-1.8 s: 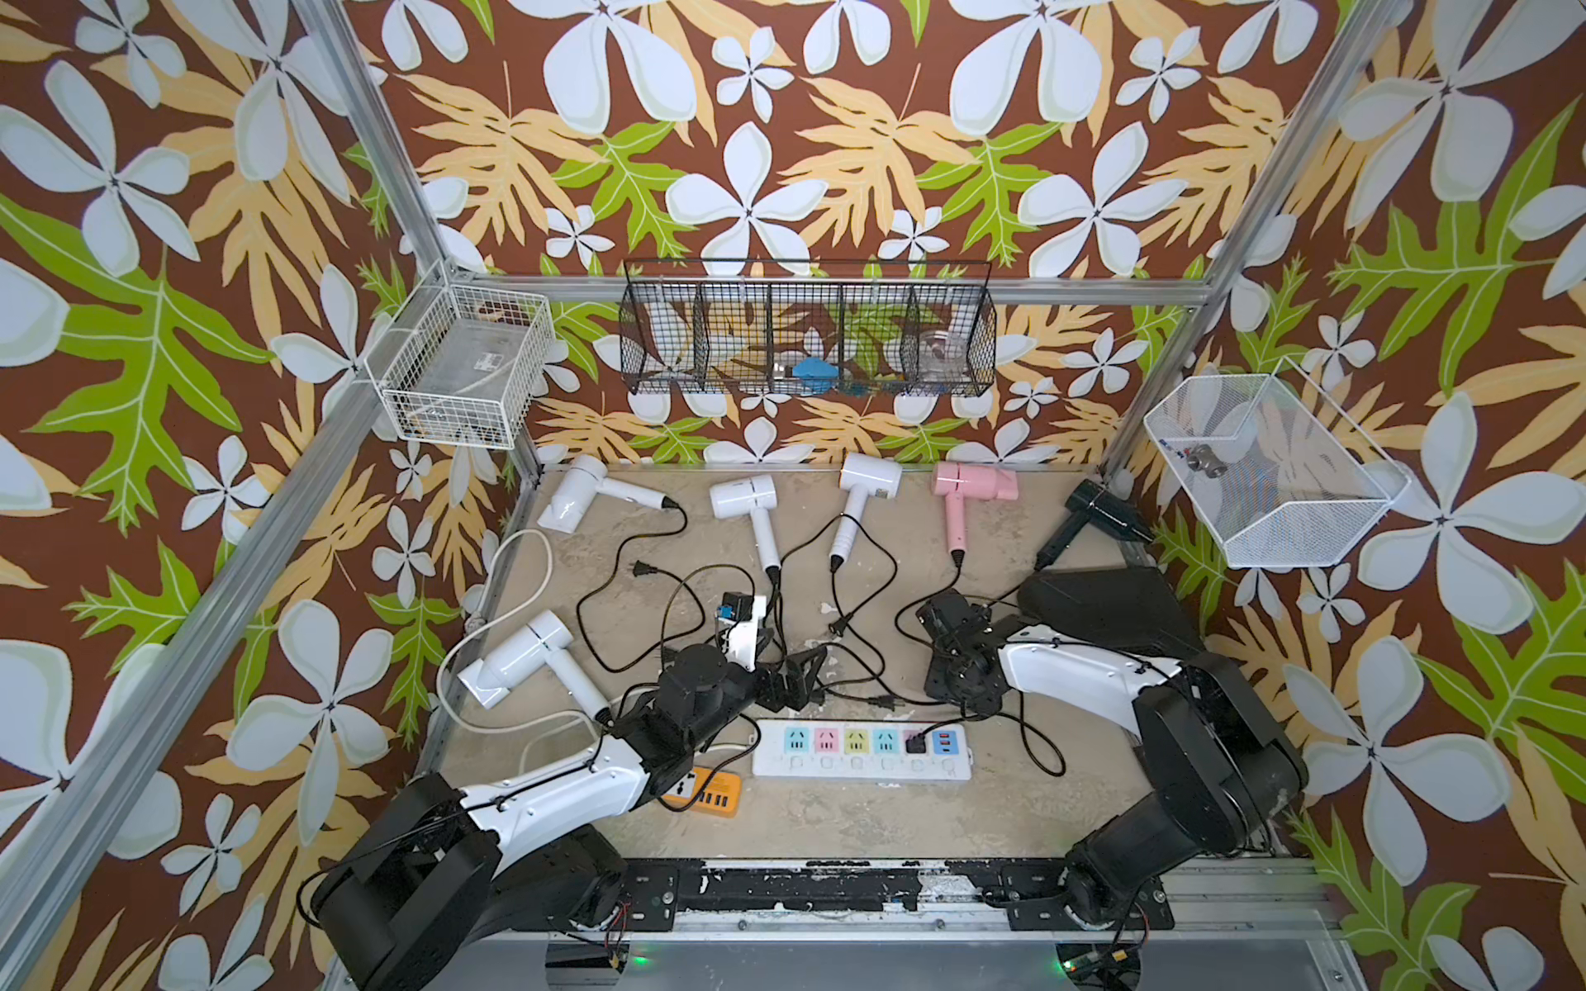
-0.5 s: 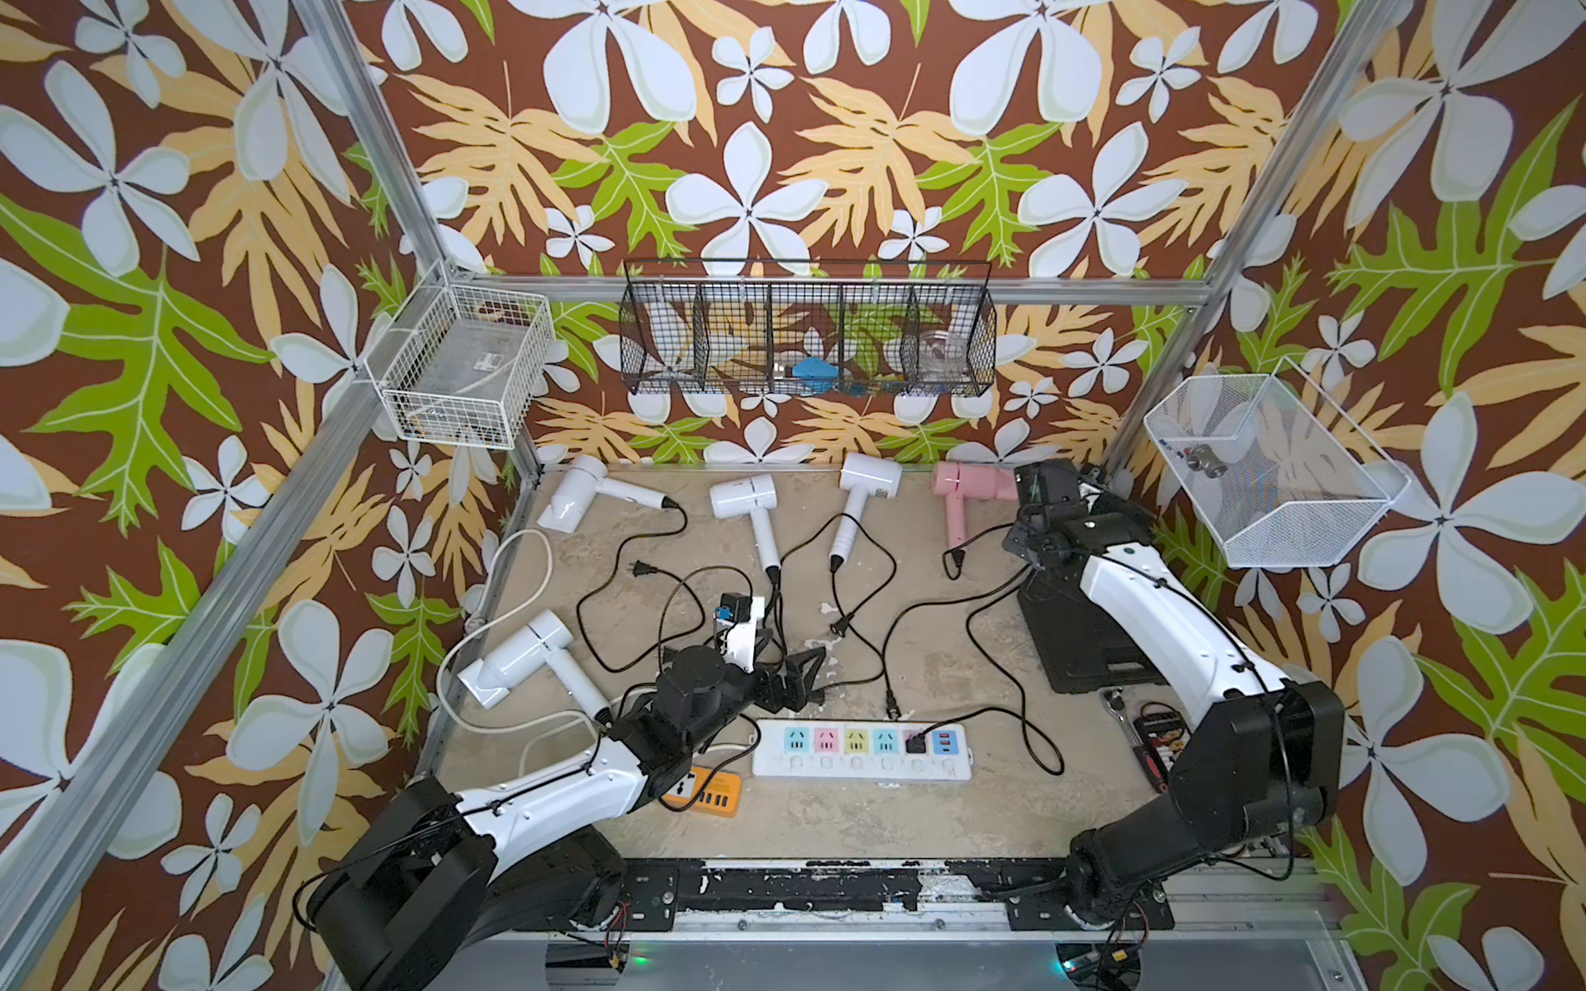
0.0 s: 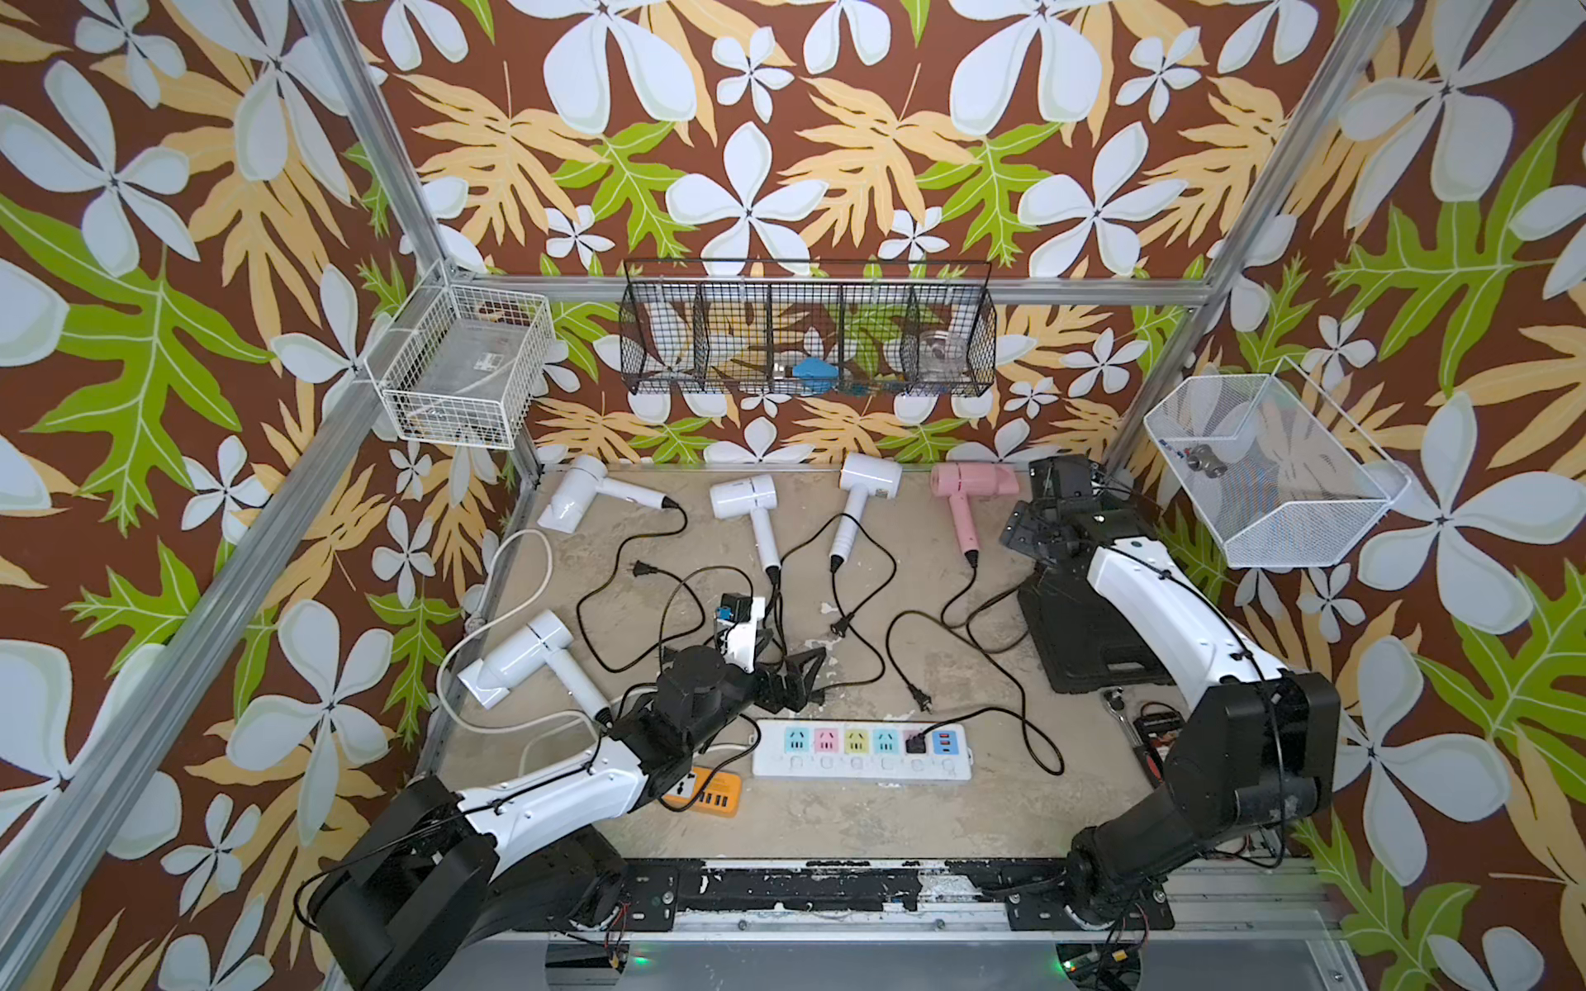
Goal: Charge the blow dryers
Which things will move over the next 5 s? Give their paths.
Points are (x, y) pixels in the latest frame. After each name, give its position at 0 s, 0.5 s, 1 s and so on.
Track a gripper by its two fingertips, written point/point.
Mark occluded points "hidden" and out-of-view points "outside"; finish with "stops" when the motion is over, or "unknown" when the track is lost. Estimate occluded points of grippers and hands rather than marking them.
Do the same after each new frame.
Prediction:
black plug of pink dryer: (919, 699) (919, 699) (919, 699) (919, 699) (918, 696) (895, 663) (871, 641) (855, 637) (848, 638) stops
robot's left gripper: (773, 634)/(824, 652) (778, 634)/(829, 651) (778, 636)/(830, 651) (776, 635)/(827, 650) (774, 636)/(826, 651) (771, 635)/(822, 651) (792, 643)/(838, 667) (811, 648)/(846, 669) stops
robot's right gripper: (1021, 530)/(1073, 553) (944, 596)/(987, 596) (904, 661)/(929, 653) (899, 684)/(914, 676) (903, 689)/(908, 686) (894, 641)/(895, 641) (873, 605)/(873, 605) (859, 606)/(859, 606) (852, 619)/(852, 619) (855, 610)/(855, 610) (846, 629)/(846, 629)

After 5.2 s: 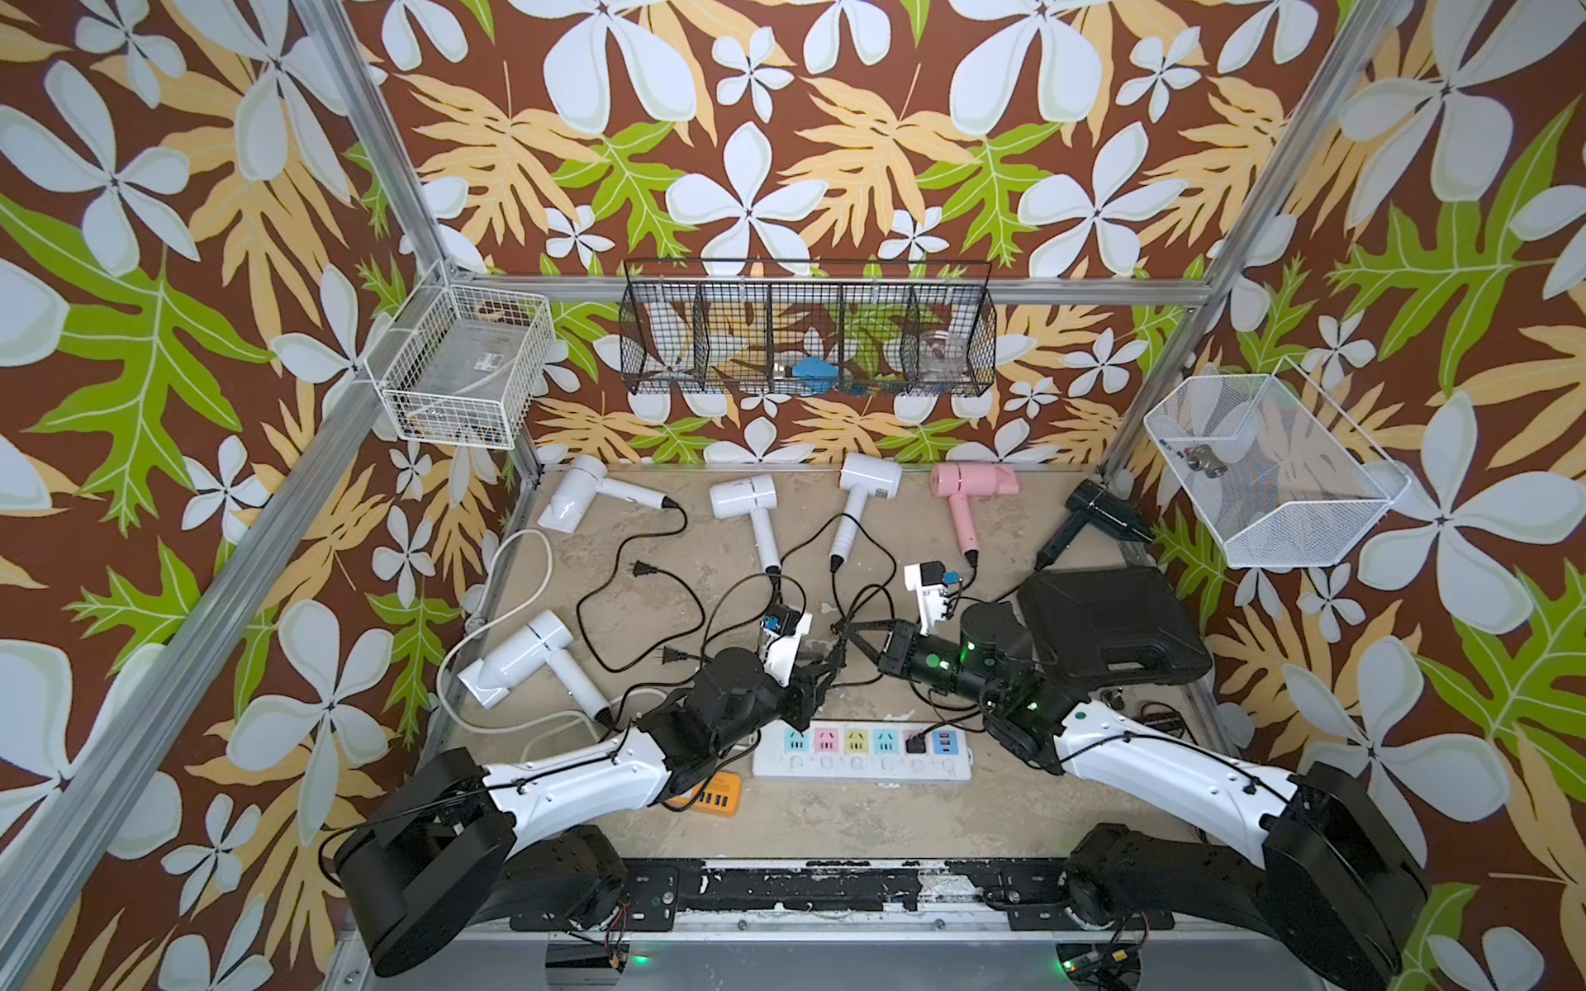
black plug of pink dryer: (840, 649) (838, 649) (842, 649) (857, 664) (865, 665) (872, 666) (879, 666) (901, 661) (917, 701) (904, 731) (895, 738)
robot's left gripper: (822, 657)/(837, 666) (834, 665)/(836, 666) (839, 665)/(841, 666) (851, 674)/(853, 676) (856, 679)/(858, 680) (858, 682)/(860, 684) (834, 662)/(872, 695) (812, 648)/(869, 687) (780, 632)/(837, 654) stops
robot's right gripper: (845, 630)/(845, 630) (844, 631)/(844, 631) (861, 631)/(884, 625) (864, 659)/(880, 650) (862, 662)/(871, 657) (858, 671)/(860, 670) (869, 657)/(872, 656) (890, 647)/(893, 644) (882, 689)/(883, 684) (882, 729)/(882, 723) (884, 745)/(884, 739)

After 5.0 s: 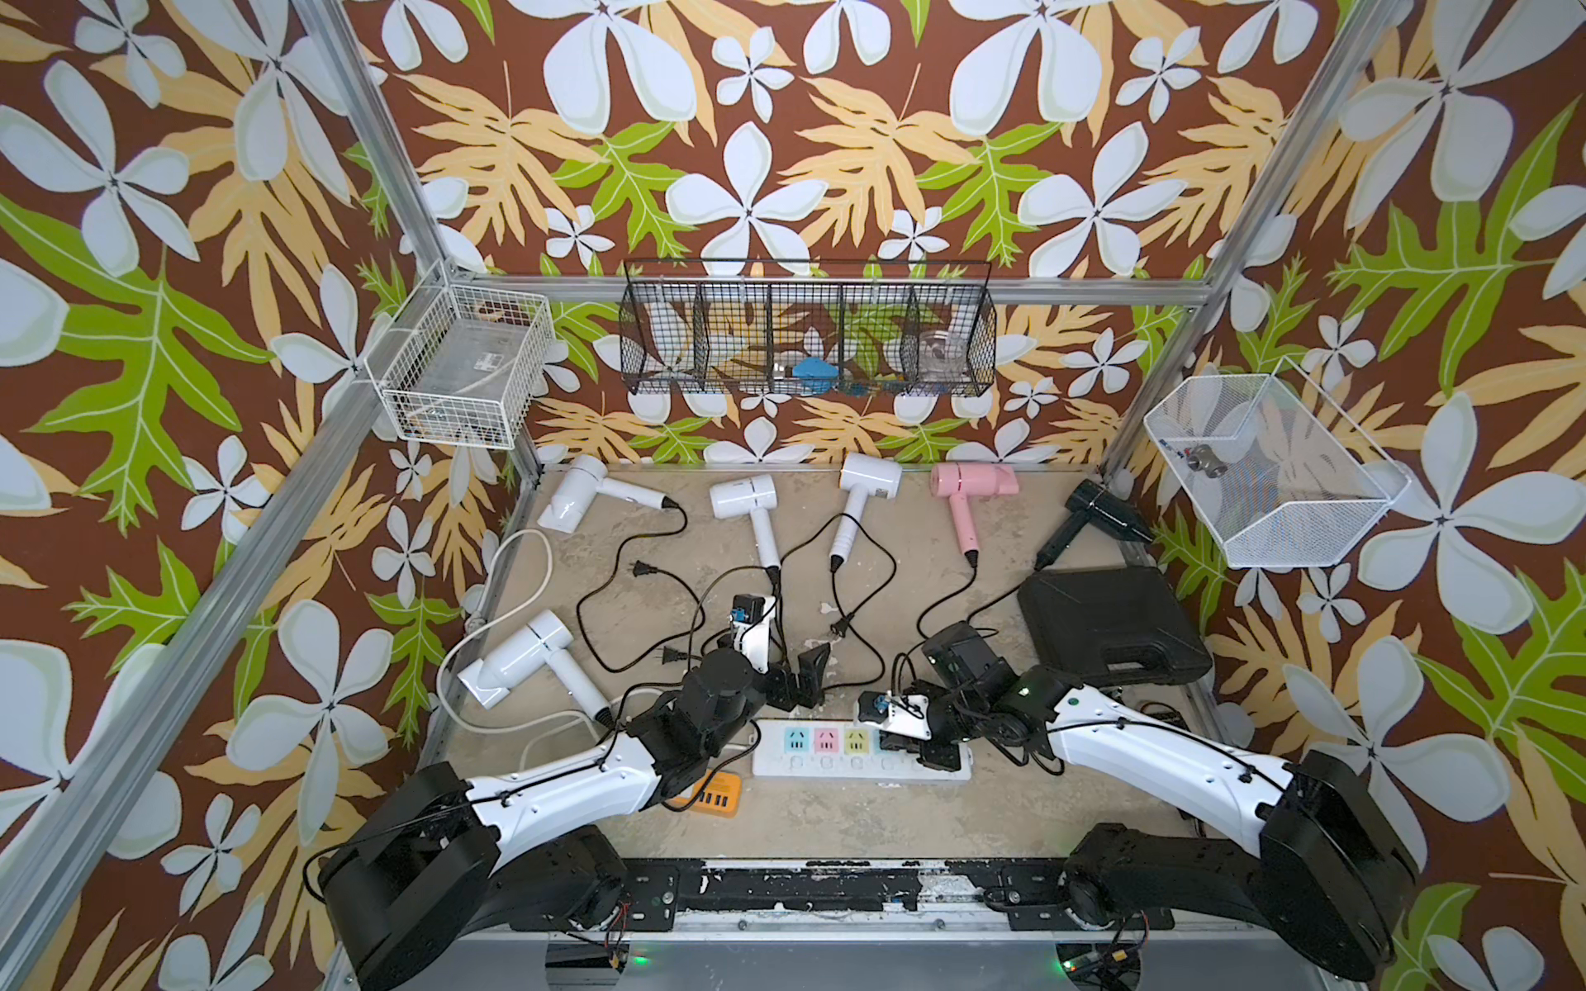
robot's right gripper: (884, 745)/(884, 739) (882, 745)/(882, 740) (883, 746)/(882, 740) (880, 747)/(879, 741) (885, 749)/(884, 744) (891, 756)/(890, 750) (895, 751)/(895, 746) (907, 745)/(907, 736) (902, 741)/(916, 672) (903, 676)/(952, 637) (923, 659)/(981, 642)

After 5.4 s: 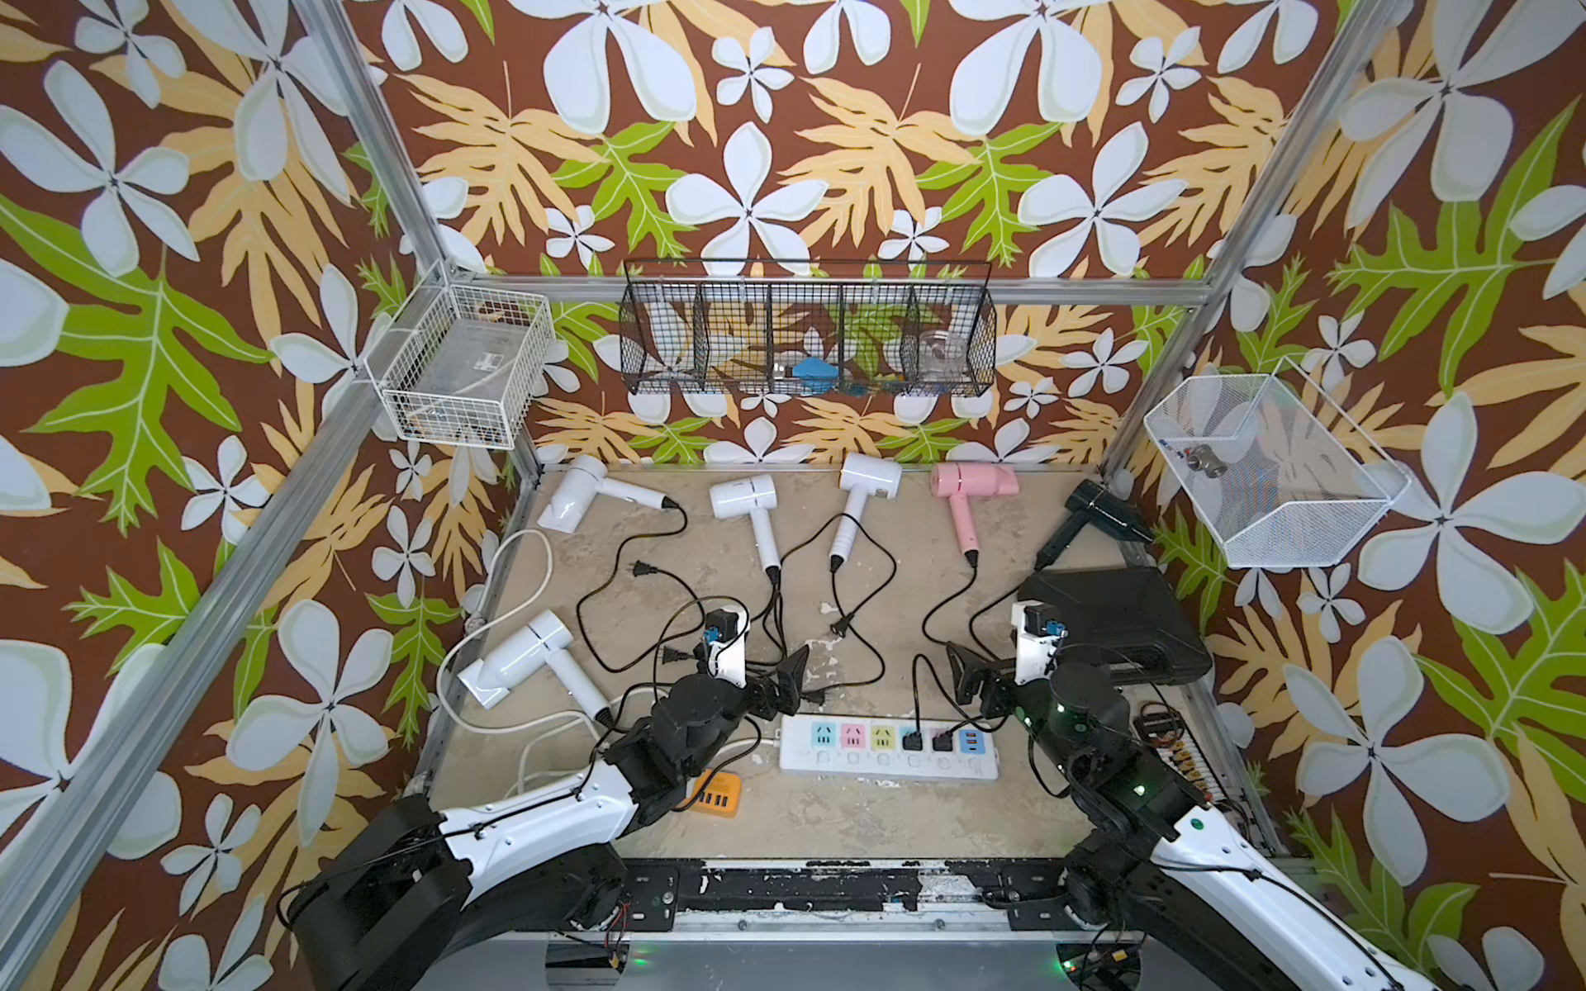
black plug of white dryer: (838, 627) (838, 627) (838, 627) hidden hidden hidden hidden hidden hidden (813, 434) (778, 439)
robot's left gripper: (748, 631)/(806, 648) (752, 634)/(810, 651) (789, 625)/(847, 642) (818, 614)/(858, 631) (813, 622)/(845, 636) (817, 619)/(839, 630) (820, 627)/(834, 634) (824, 632)/(836, 638) (833, 628)/(836, 629) (826, 501)/(828, 501) (771, 466)/(774, 466)
robot's right gripper: (951, 644)/(1010, 635) (968, 647)/(1026, 646) (971, 646)/(1029, 646) (983, 625)/(1042, 634) (979, 633)/(1038, 641) stops

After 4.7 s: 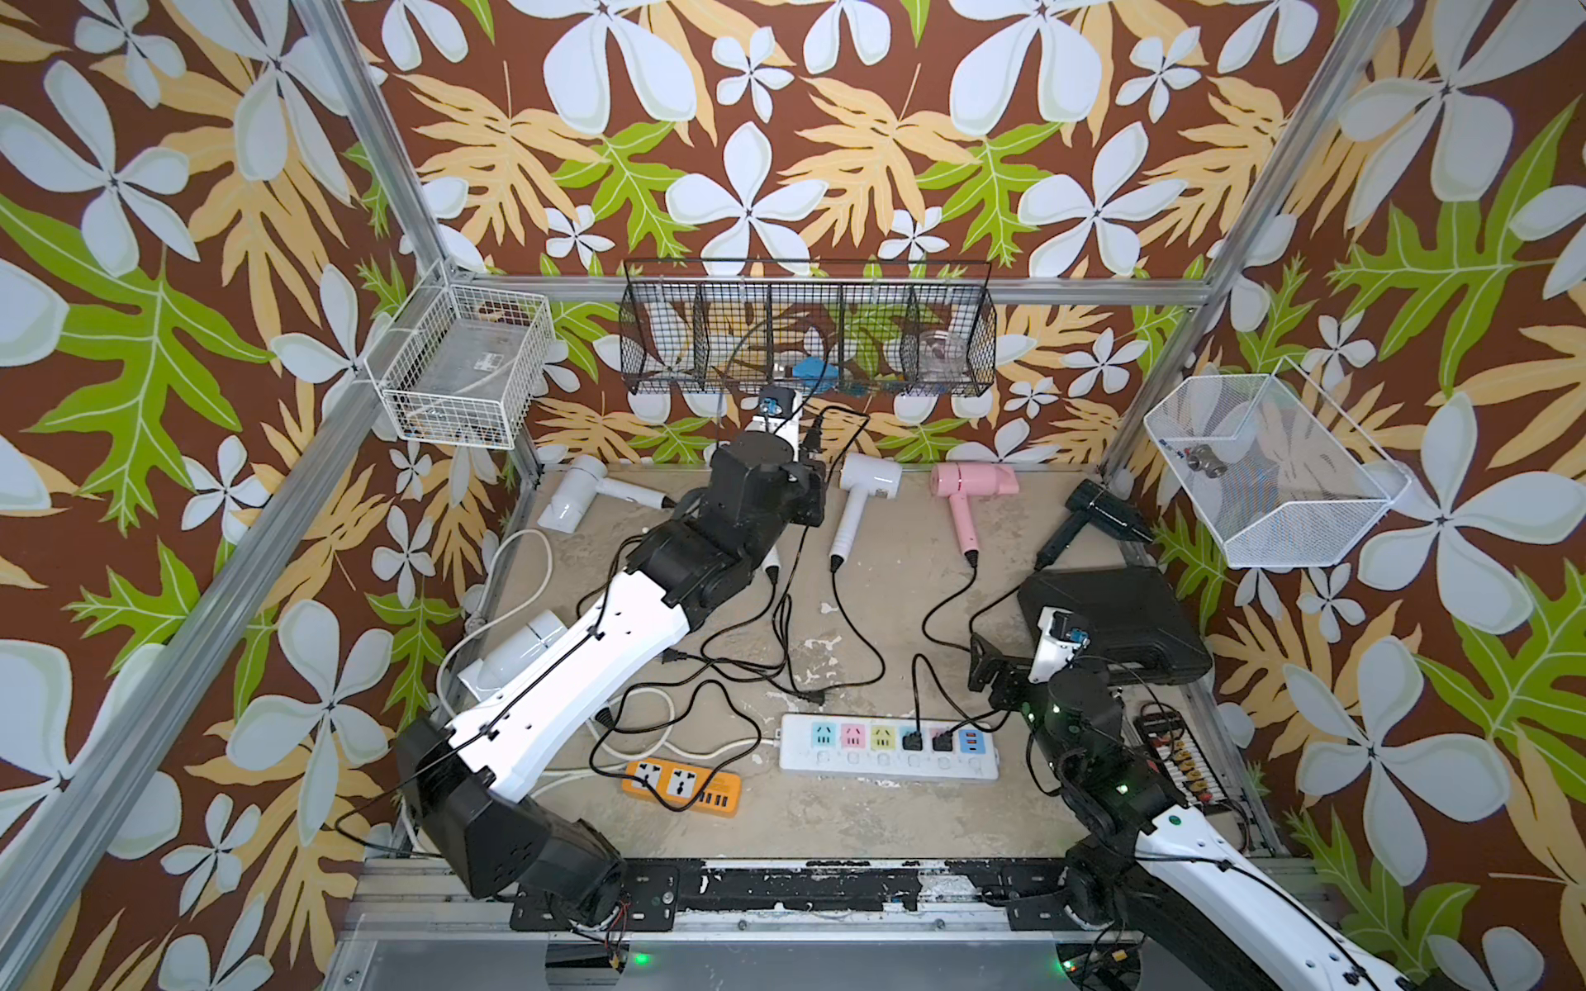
black plug of white dryer: (813, 434) (774, 480) (766, 568) (763, 599) (777, 605) (797, 624) (801, 632) (809, 631) (815, 629) (826, 633) (840, 646)
robot's left gripper: (804, 456)/(807, 456) (762, 525)/(765, 525) (759, 606)/(761, 607) (753, 625)/(755, 626) (769, 628)/(771, 629) (795, 638)/(797, 640) (802, 644)/(804, 645) (806, 645)/(808, 646) (807, 645)/(810, 647) (792, 635)/(827, 656) (760, 617)/(814, 636)
robot's right gripper: (975, 636)/(1034, 644) (968, 642)/(1026, 645) (928, 607)/(977, 595) (873, 608)/(899, 598) (824, 632)/(839, 625) (818, 640)/(828, 637) (809, 640)/(819, 637) (812, 630)/(823, 628) (811, 633)/(816, 632) (823, 635)/(825, 634) (838, 639)/(841, 637)

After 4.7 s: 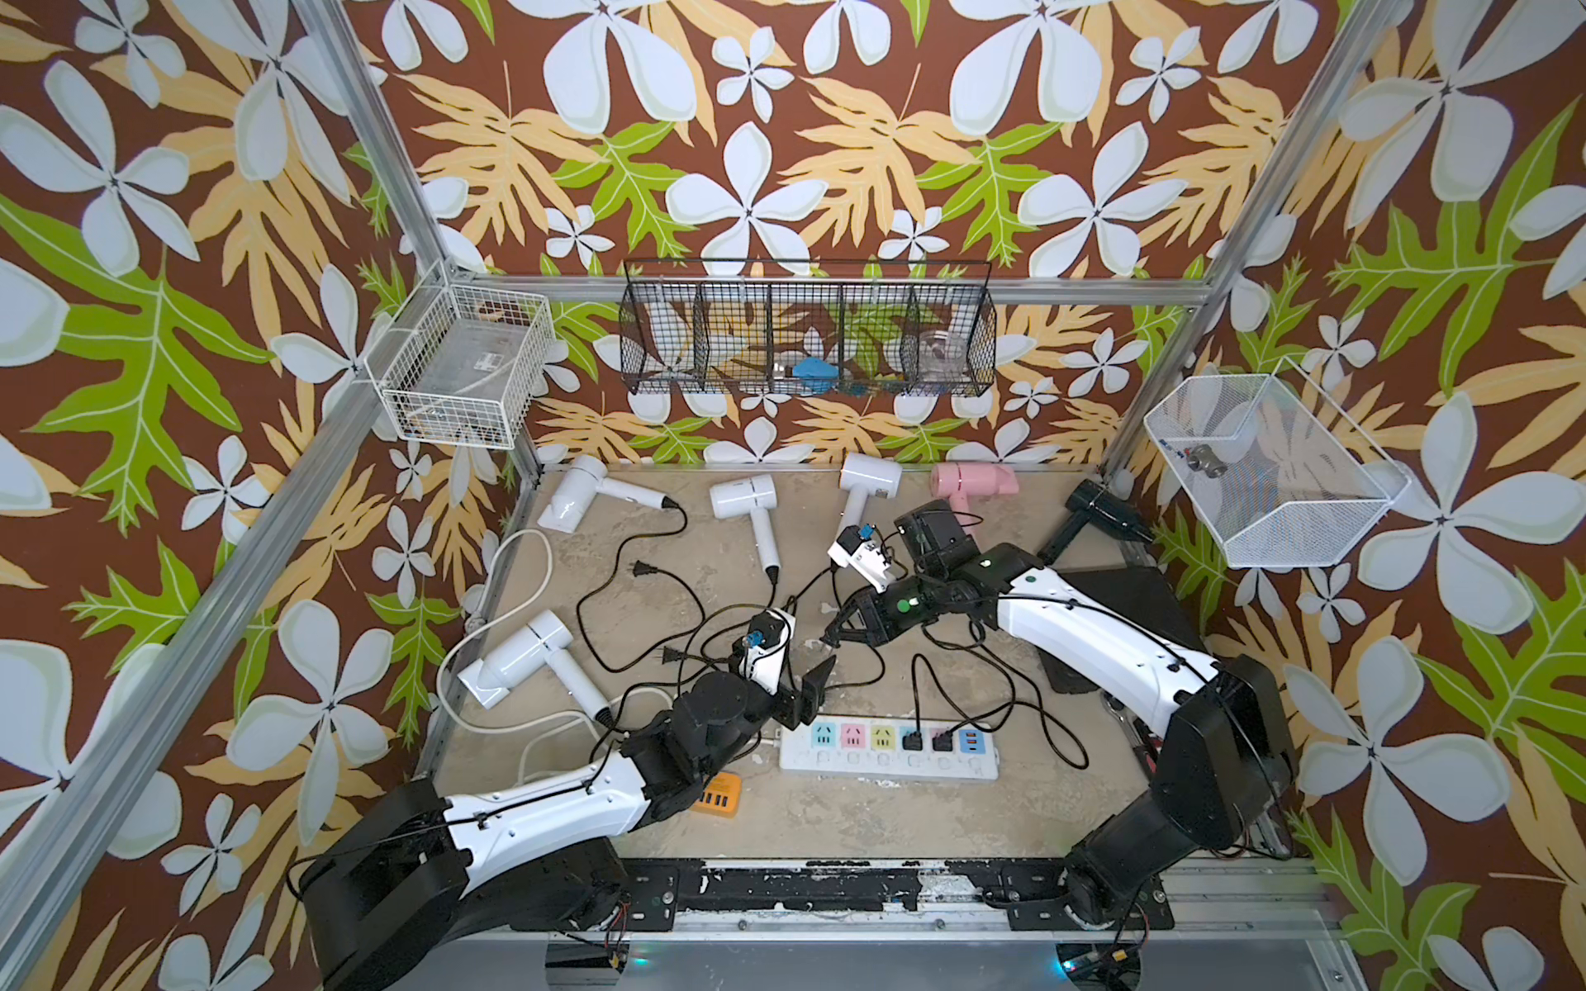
black plug of white dryer: (830, 634) (845, 652) (857, 685) (870, 718) (861, 729) stops
robot's left gripper: (787, 631)/(833, 658) (746, 613)/(800, 626) (724, 617)/(774, 617) stops
robot's right gripper: (828, 634)/(831, 633) (839, 651)/(841, 647) (831, 696)/(832, 690) (841, 707)/(842, 701) (854, 732)/(854, 727) (847, 737)/(847, 731) (844, 739)/(844, 733) (849, 740)/(849, 734) (860, 742)/(859, 737) stops

